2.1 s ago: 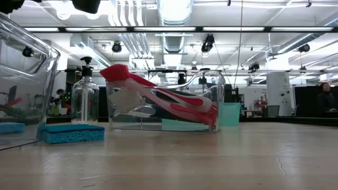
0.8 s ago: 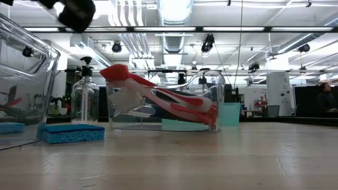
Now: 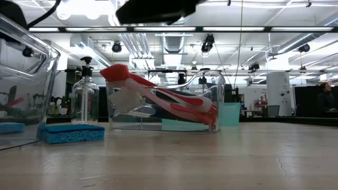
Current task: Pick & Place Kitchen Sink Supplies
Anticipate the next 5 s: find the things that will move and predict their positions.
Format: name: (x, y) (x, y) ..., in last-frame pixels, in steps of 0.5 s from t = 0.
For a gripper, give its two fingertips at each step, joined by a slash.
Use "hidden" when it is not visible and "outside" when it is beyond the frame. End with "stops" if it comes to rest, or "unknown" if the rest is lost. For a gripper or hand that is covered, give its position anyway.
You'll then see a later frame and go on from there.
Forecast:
blue sponge: (73, 134) (73, 134) (73, 134) (73, 134) (76, 128) (90, 106) (63, 81) (36, 56) (9, 32) hidden hidden
robot's left gripper: outside outside outside outside outside outside outside outside outside outside (12, 44)/outside
robot's right gripper: (119, 17)/(120, 20) (91, 79)/(95, 74) (88, 123)/(90, 111) (90, 136)/(91, 124) (97, 134)/(97, 134) (112, 103)/(112, 103) (118, 32)/(118, 32) outside outside outside outside

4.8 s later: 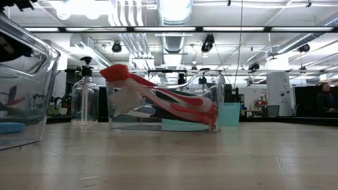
blue sponge: (10, 128) (10, 128) (10, 128) (13, 124) (21, 114) (25, 65) (9, 11) hidden hidden hidden hidden
robot's left gripper: outside (24, 76)/(14, 72) (27, 110)/(15, 112) (20, 131)/(1, 138) (22, 133)/(22, 133) (52, 68)/(52, 68) outside outside (41, 32)/(19, 14) (69, 12)/outside (72, 14)/(64, 4)
robot's right gripper: outside outside outside outside outside outside outside outside outside outside (233, 17)/(233, 17)

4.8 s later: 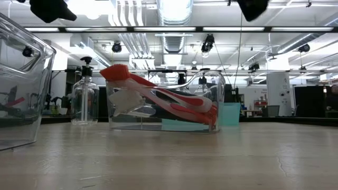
robot's left gripper: (72, 14)/(64, 3) (71, 21)/(64, 13) (70, 24)/(63, 15) (69, 23)/(63, 13) (77, 26)/(77, 19) (80, 46)/(84, 42) (80, 46)/(88, 39) (81, 46)/(89, 43) (82, 55)/(91, 52) (73, 66)/(85, 64) (70, 70)/(82, 69)
robot's right gripper: outside (243, 32)/(243, 32) (258, 36)/(258, 36) (269, 30)/(269, 30) stops

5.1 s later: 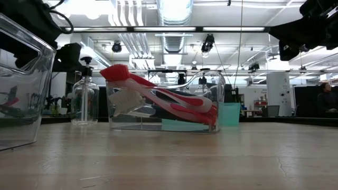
clear soap dispenser with black pump: (85, 94) (85, 94) (84, 94) (84, 94) (84, 94) (84, 94) (85, 94) (93, 89) (105, 70) (122, 53) (151, 41)
robot's left gripper: (70, 70)/(82, 69) (74, 71)/(87, 70) (73, 76)/(87, 75) (78, 76)/(91, 76) (83, 76)/(95, 77) (87, 80)/(98, 81) (90, 80)/(96, 80) (95, 73)/(101, 73) (103, 57)/(109, 56) (114, 36)/(119, 33) (138, 27)/(143, 23)

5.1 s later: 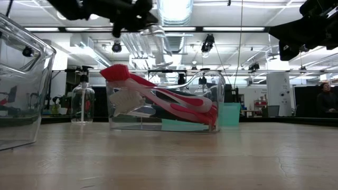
clear soap dispenser with black pump: (157, 39) (190, 44) (214, 64) (213, 75) (211, 87) (211, 94) stops
robot's left gripper: (147, 24)/(151, 20) (181, 28)/(186, 25) (207, 46)/(212, 44) (213, 67)/(218, 65) (212, 73)/(218, 71) (210, 80)/(219, 77) (204, 76)/(215, 72) (193, 76)/(203, 73) (183, 67)/(193, 66) (140, 56)/(149, 52) (108, 65)/(116, 59)

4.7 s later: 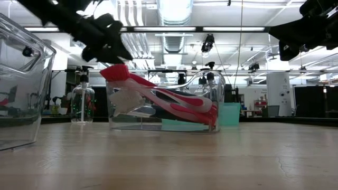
clear soap dispenser with black pump: (83, 97) (83, 97) (83, 97) (83, 97) (83, 97) (83, 97) (84, 97) (87, 97) (96, 97) (110, 103) (113, 111)
robot's left gripper: (124, 61)/(132, 57) (96, 67)/(105, 63) (71, 66)/(84, 64) (67, 73)/(81, 72) (68, 76)/(83, 77) (74, 78)/(88, 79) (76, 82)/(90, 83) (82, 82)/(88, 83) (90, 80)/(95, 80) (111, 62)/(112, 61) (117, 57)/(117, 56)

